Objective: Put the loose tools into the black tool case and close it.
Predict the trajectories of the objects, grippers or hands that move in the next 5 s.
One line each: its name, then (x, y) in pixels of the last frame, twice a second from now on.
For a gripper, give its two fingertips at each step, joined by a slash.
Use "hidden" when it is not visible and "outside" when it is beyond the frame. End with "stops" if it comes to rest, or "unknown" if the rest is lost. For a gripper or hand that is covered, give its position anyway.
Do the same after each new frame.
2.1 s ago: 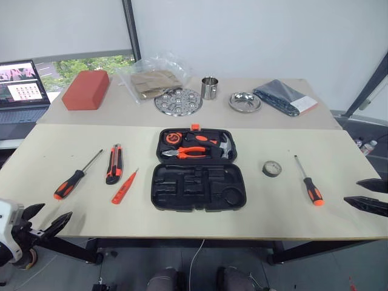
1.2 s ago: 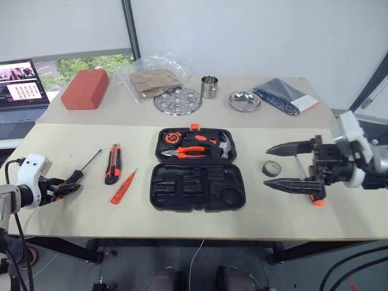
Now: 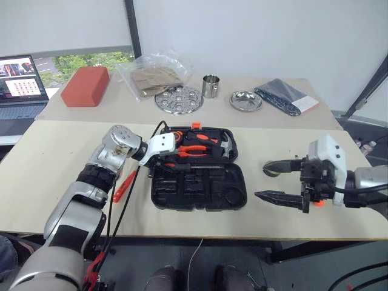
black and orange screwdriver: (312, 187) (316, 189) (318, 190) (318, 190) (318, 190) (318, 190) (316, 189) (313, 187) (298, 175) (246, 144) (213, 173)
orange voltage tester pen: (125, 186) (129, 184) (132, 183) (132, 183) (133, 183) (132, 183) (130, 184) (128, 185) (122, 189) (118, 190) (121, 189)
orange and black utility knife: hidden (121, 161) hidden hidden hidden (123, 160) (122, 161) hidden hidden hidden (111, 165)
roll of black tape: (272, 169) (277, 170) (279, 170) (279, 171) (279, 171) (279, 171) (278, 170) (275, 169) (269, 168) (264, 166) (268, 167)
black tool case: (198, 170) (202, 167) (203, 167) (203, 167) (204, 167) (204, 167) (203, 167) (200, 167) (194, 168) stops
left gripper: (175, 163)/(174, 172) (182, 161)/(180, 169) (194, 160)/(192, 162) (196, 163)/(194, 165) (199, 166)/(197, 168) (198, 163)/(197, 166) (181, 147)/(181, 160) (171, 155)/(169, 180) (166, 163)/(165, 190) (154, 166)/(155, 193) (153, 166)/(156, 194)
right gripper: (263, 167)/(254, 193) (264, 167)/(255, 193) (264, 166)/(253, 192) (263, 167)/(253, 193) (263, 167)/(252, 192) (272, 168)/(259, 191) (328, 188)/(306, 200) (343, 200)/(320, 203) (305, 180)/(290, 182) (257, 146)/(251, 156) (219, 169)/(218, 179)

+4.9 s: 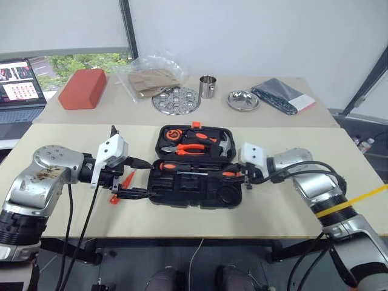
black and orange screwdriver: (182, 167) (179, 168) (177, 169) (175, 170) (183, 167) (181, 167) (182, 166) stops
black and orange screwdriver: (215, 175) (211, 174) (209, 176) (207, 177) (214, 176) (212, 176) (213, 176) (213, 176) stops
orange voltage tester pen: (122, 188) (119, 190) (116, 191) (114, 193) (124, 185) (122, 187) (120, 164) (174, 171) (178, 179) stops
orange and black utility knife: (113, 165) (109, 166) (106, 167) (103, 169) (115, 163) (113, 163) (113, 162) (113, 162) (114, 162) (116, 161) hidden
roll of black tape: (270, 168) (266, 167) (264, 166) (262, 165) hidden hidden (271, 169) stops
black tool case: (195, 168) (191, 168) (189, 169) (187, 169) (195, 167) (193, 167) (194, 167) stops
left gripper: (153, 166)/(156, 194) (138, 168)/(145, 193) (119, 170)/(130, 191) (99, 172)/(116, 190) (88, 188)/(107, 199) (113, 183)/(126, 189) (119, 167)/(121, 170) (166, 165)/(164, 175) (173, 171)/(171, 179) (179, 167)/(177, 173) (184, 174)/(182, 176)
right gripper: (222, 170)/(221, 180) (214, 161)/(213, 172) (208, 151)/(206, 164) (202, 142)/(199, 156) (208, 154)/(206, 181) (212, 151)/(206, 177) (227, 158)/(219, 184) (236, 161)/(225, 187) (241, 161)/(227, 186) stops

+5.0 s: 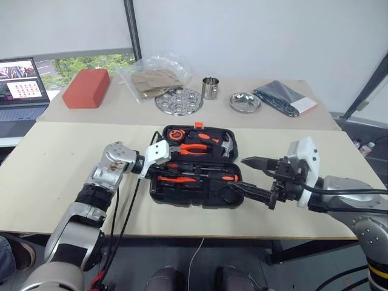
orange and black utility knife: hidden hidden (121, 159) (113, 163) (125, 165) (176, 194) (186, 194) (187, 194) (188, 194) (186, 194) (185, 194)
left gripper: (184, 174)/(182, 176) (146, 161)/(149, 168) (83, 175)/(105, 178) (101, 168)/(116, 170) (118, 168)/(125, 172) (165, 187)/(161, 202) (179, 183)/(171, 200) (179, 178)/(173, 192) (179, 172)/(175, 184) (181, 159)/(178, 179) (182, 164)/(181, 192)
right gripper: (241, 161)/(227, 183) (250, 163)/(236, 183) (226, 158)/(218, 184) (217, 159)/(210, 186) (221, 165)/(212, 192) (235, 176)/(225, 202) (242, 177)/(228, 201) (259, 182)/(244, 204) (276, 187)/(260, 206) (285, 180)/(269, 194) (264, 167)/(253, 175)

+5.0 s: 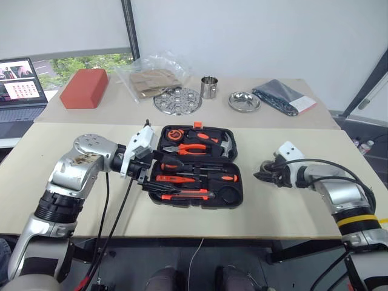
black and orange screwdriver: (184, 167) (181, 168) (184, 167) (184, 166) (182, 179) (181, 186) (183, 184) (181, 184) hidden hidden hidden
black and orange screwdriver: (215, 176) (212, 176) (215, 176) (215, 176) (216, 186) (215, 195) (216, 193) (215, 193) hidden hidden hidden
orange voltage tester pen: (176, 179) (173, 179) (176, 179) (176, 178) (176, 193) (172, 200) (175, 198) (172, 199) (171, 191) (170, 184) hidden
orange and black utility knife: (185, 194) (182, 193) (185, 193) (185, 193) (186, 209) (182, 218) (185, 216) (183, 216) (183, 207) (183, 197) hidden
roll of black tape: (269, 169) (237, 181) (229, 195) (229, 195) (233, 206) (231, 217) (233, 216) (232, 215) (230, 207) (229, 198) hidden
black tool case: (196, 168) (194, 168) (196, 167) (196, 167) (196, 178) (194, 187) (196, 185) (195, 185) (195, 182) (196, 179) (200, 182)
left gripper: (182, 164)/(181, 192) (182, 170)/(176, 198) (179, 171)/(172, 199) (143, 172)/(145, 175) (148, 190)/(148, 194) (143, 197)/(143, 201) (155, 154)/(155, 157) (161, 154)/(161, 158) (151, 157)/(154, 163) (141, 161)/(147, 168) (136, 158)/(142, 164)
right gripper: (264, 167)/(253, 175) (233, 181)/(226, 189) (227, 190)/(224, 204) (251, 174)/(249, 176) (245, 188)/(245, 192) (246, 206)/(246, 210) (241, 158)/(240, 160) (227, 154)/(227, 158) (241, 158)/(237, 165) (256, 163)/(246, 173) (261, 191)/(253, 202)

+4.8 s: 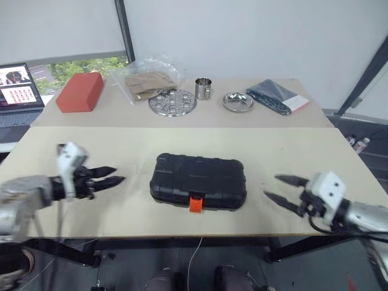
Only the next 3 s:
black tool case: (198, 182) (205, 183) (210, 185) (214, 186) (216, 187) (216, 187) (209, 182)
left gripper: (117, 169)/(125, 178) (165, 140)/(167, 144) (188, 150)/(189, 153) (204, 169)/(206, 172) (213, 181)/(215, 184) (216, 179)/(218, 183) (218, 173)/(219, 176)
right gripper: (274, 176)/(264, 192) (241, 212)/(238, 217) (236, 215)/(235, 217) (239, 209)/(238, 212) (247, 216)/(246, 218) (239, 208)/(238, 211) (236, 198)/(235, 201)

